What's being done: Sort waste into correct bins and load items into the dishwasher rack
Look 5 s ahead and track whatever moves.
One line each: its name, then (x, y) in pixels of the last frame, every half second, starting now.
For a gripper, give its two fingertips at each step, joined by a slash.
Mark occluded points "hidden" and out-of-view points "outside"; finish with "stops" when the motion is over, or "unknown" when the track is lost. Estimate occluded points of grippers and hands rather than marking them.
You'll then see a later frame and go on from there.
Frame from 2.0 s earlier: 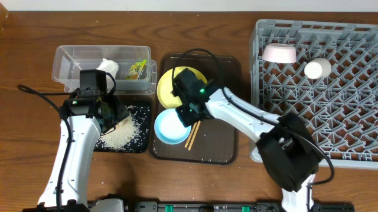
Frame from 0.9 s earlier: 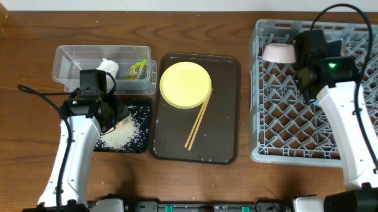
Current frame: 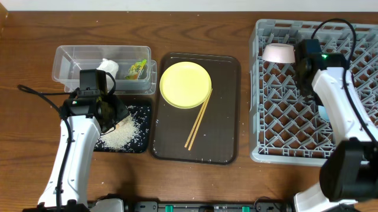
light blue bowl: (331, 102) (319, 95) (315, 94) (312, 94) hidden (318, 94) (323, 94) (328, 94) (329, 93) (328, 94) (321, 96)
robot's right gripper: (355, 95)/(355, 95) (336, 87)/(336, 87) (328, 85)/(328, 85) (319, 87)/(319, 87) (316, 86)/(316, 86) (335, 88)/(335, 88) (346, 92)/(346, 92) (342, 93)/(342, 93) (341, 89)/(341, 89) (340, 90)/(340, 90) (327, 90)/(328, 89)

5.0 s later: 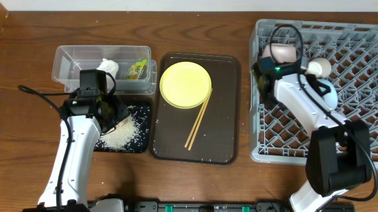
light blue bowl: (321, 96) (313, 107) (306, 118) stops
wooden chopstick: (200, 120) (200, 120) (200, 120) (200, 120) (200, 120) (200, 120) (200, 120) (201, 120) (210, 124) stops
robot's left gripper: (112, 120)/(123, 111) (112, 121)/(123, 112) (111, 124)/(124, 115) (110, 128)/(125, 117) (110, 128)/(125, 118) (109, 128)/(125, 117) (109, 130)/(125, 120) stops
robot's right gripper: (327, 90)/(328, 89) (291, 100)/(302, 96) (263, 86)/(283, 84) (209, 89)/(225, 87) (195, 116)/(209, 115) (197, 125)/(209, 125) (197, 124)/(210, 124) (195, 126)/(208, 126) (201, 128)/(215, 129) (201, 121)/(216, 121) (209, 118)/(223, 119)

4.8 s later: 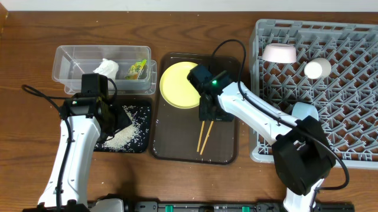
wooden chopstick: (211, 125) (211, 125) (213, 125) (217, 124) (224, 119) (252, 104) (266, 111) hidden hidden hidden hidden
wooden chopstick: (204, 121) (204, 121) (204, 121) (204, 121) (204, 121) (204, 121) (204, 121) (204, 121) (204, 121) (204, 121) (213, 121)
robot's right gripper: (208, 116)/(223, 117) (210, 124)/(224, 125) (211, 127)/(221, 127) (216, 127)/(217, 127) (222, 118)/(222, 118) (254, 104)/(254, 104) (265, 107)/(267, 108) (259, 105)/(269, 105) (225, 91)/(236, 89) (198, 122)/(209, 121) (214, 130)/(217, 129)

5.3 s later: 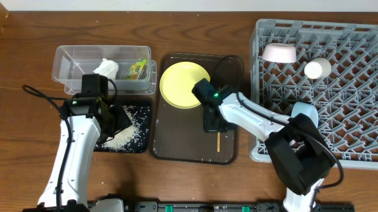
wooden chopstick: (219, 120) (247, 104) (264, 103) (264, 111) stops
yellow plate: (185, 85) (185, 85) (185, 85) (185, 85) (185, 85) (186, 92) (205, 88) (246, 72) (278, 81) (275, 86) (274, 83)
robot's right gripper: (219, 127)/(219, 127) (244, 99)/(244, 99) (262, 106)/(269, 107) (243, 84)/(254, 85) (210, 85)/(223, 85) (205, 96)/(212, 97) (220, 88)/(220, 88) (280, 67)/(280, 67) (319, 78)/(319, 78) (294, 77)/(295, 77) (256, 73)/(275, 73)

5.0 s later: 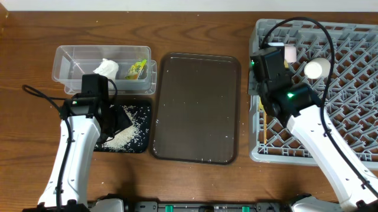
robot's left gripper: (109, 134)/(126, 123) (111, 132)/(129, 123) (114, 145)/(136, 138) (108, 136)/(136, 132) (102, 137)/(132, 133) stops
robot's right gripper: (256, 73)/(275, 74) (261, 77)/(279, 78) (272, 96)/(294, 101) (273, 118)/(303, 123) (276, 124)/(306, 130) (276, 126)/(306, 132) (281, 131)/(313, 137) (282, 125)/(313, 129) (282, 115)/(316, 116) (271, 122)/(304, 118) (271, 123)/(304, 118)

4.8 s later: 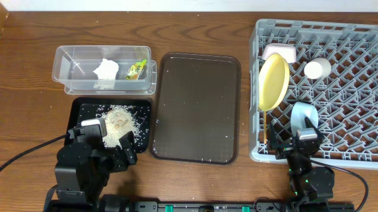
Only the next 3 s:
robot's left gripper: (102, 137)/(132, 133) (102, 137)/(132, 133) (100, 139)/(131, 134) (107, 135)/(134, 132) (102, 118)/(129, 115) (108, 121)/(136, 120) (109, 121)/(136, 120)

